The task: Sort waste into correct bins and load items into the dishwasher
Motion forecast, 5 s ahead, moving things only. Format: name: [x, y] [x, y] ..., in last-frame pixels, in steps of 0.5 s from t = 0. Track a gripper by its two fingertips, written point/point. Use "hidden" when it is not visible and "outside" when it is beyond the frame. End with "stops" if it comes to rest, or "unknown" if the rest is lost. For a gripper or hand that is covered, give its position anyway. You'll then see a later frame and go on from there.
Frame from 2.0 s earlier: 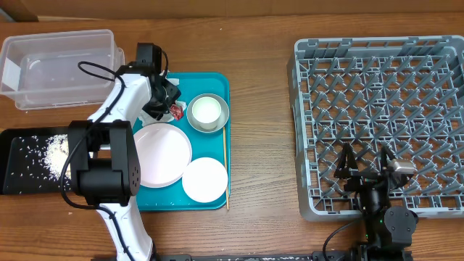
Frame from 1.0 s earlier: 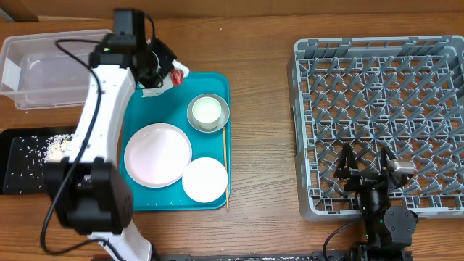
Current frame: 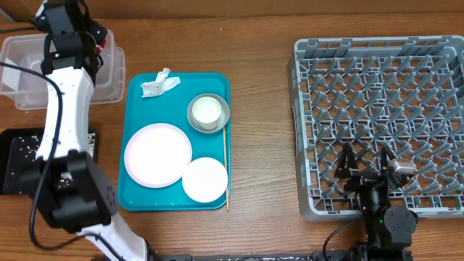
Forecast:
red snack wrapper: [100, 46] [93, 62] stops
crumpled white napkin: [96, 51] [91, 77] [89, 81] stops
crumpled white napkin: [160, 84] [160, 84] [160, 84] [160, 84] [160, 84] [158, 79] hidden hidden hidden [56, 80] [56, 80]
robot's left gripper: [85, 35]/[86, 34] [74, 65]/[88, 40] [116, 54]/[134, 27] [160, 81]/[185, 61] [148, 97]/[172, 79] [159, 89]/[159, 89] [90, 17]/[91, 17] [38, 77]/[55, 48] [37, 62]/[55, 29] outside/[2, 57] outside/[5, 69]

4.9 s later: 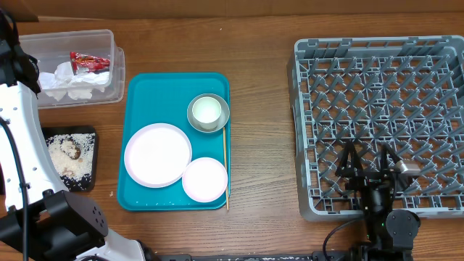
small pink bowl: [204, 180] [204, 180] [204, 180] [204, 180] [204, 180] [204, 180] [204, 180] [204, 180] [204, 173] [204, 165] [213, 148]
robot's right gripper: [349, 142]/[382, 144] [362, 170]/[361, 144] [365, 111]/[369, 97] [220, 123]/[254, 119] [171, 154]/[209, 142] [158, 175]/[194, 161] [182, 186]/[205, 177] [181, 200]/[198, 189] [189, 199]/[197, 193] [192, 194]/[193, 193] [189, 167]/[189, 167]

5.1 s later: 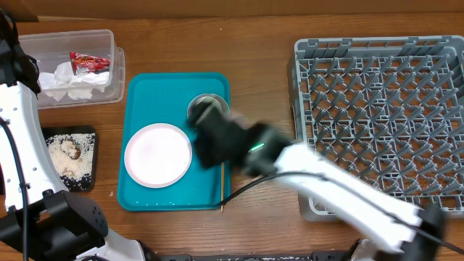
small pink bowl: [227, 133] [269, 114] [312, 95] [355, 76] [358, 84] [362, 93] [364, 98] [364, 98] stops
robot's right gripper: [206, 143]/[206, 143] [360, 53]/[360, 53] [354, 59]/[354, 59] [350, 67]/[350, 67] [361, 70]/[362, 73] [407, 73]/[409, 77] [388, 63]/[390, 65] [371, 88]/[371, 88] [377, 90]/[377, 90] [371, 89]/[371, 89] [388, 88]/[388, 88]

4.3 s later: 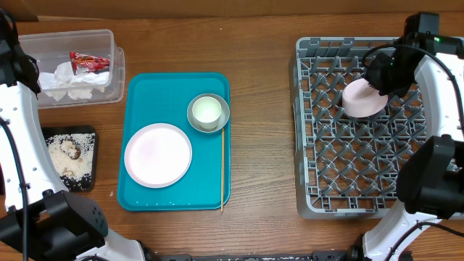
pink plate: [158, 155] [158, 155] [158, 155] [158, 155] [158, 155] [159, 156] [154, 174] [203, 99] [295, 51] [338, 49] [330, 59]
robot's right gripper: [370, 84]/[370, 84] [376, 99]/[376, 99] [334, 63]/[341, 67] [196, 117]/[226, 111] [178, 170]/[199, 168] [179, 172]/[195, 174] [189, 175]/[189, 175] [204, 126]/[204, 126] [356, 59]/[356, 59] [365, 69]/[365, 69] [353, 72]/[355, 72]

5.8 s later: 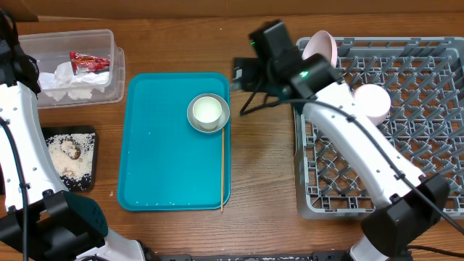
white cup: [207, 112] hidden [207, 112] [207, 111] [207, 109] hidden [392, 49] [378, 97] [384, 104] [389, 111] [389, 117]
robot's right gripper: [232, 75]/[266, 76] [191, 118]/[207, 109] [186, 130]/[199, 120] [194, 124]/[202, 117] [204, 122]/[204, 122] [225, 68]/[225, 68] [396, 40]/[396, 41] [387, 89]/[387, 89] [406, 98]/[406, 98] [410, 102]/[410, 102] [406, 106]/[406, 106]

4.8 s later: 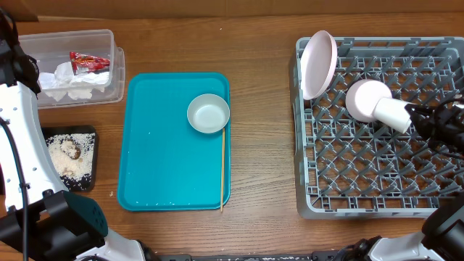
white cup: [393, 115] [383, 122] [376, 128] [377, 132] [378, 135] [382, 142] [384, 145] stops
robot's right gripper: [406, 107]/[406, 107] [399, 112]/[398, 112] [388, 124]/[388, 124] [382, 127]/[382, 127] [394, 130]/[393, 131] [419, 140]/[420, 143] [398, 118]/[402, 122] [372, 133]/[372, 133] [385, 134]/[385, 134] [397, 137]/[397, 137] [382, 130]/[382, 130]

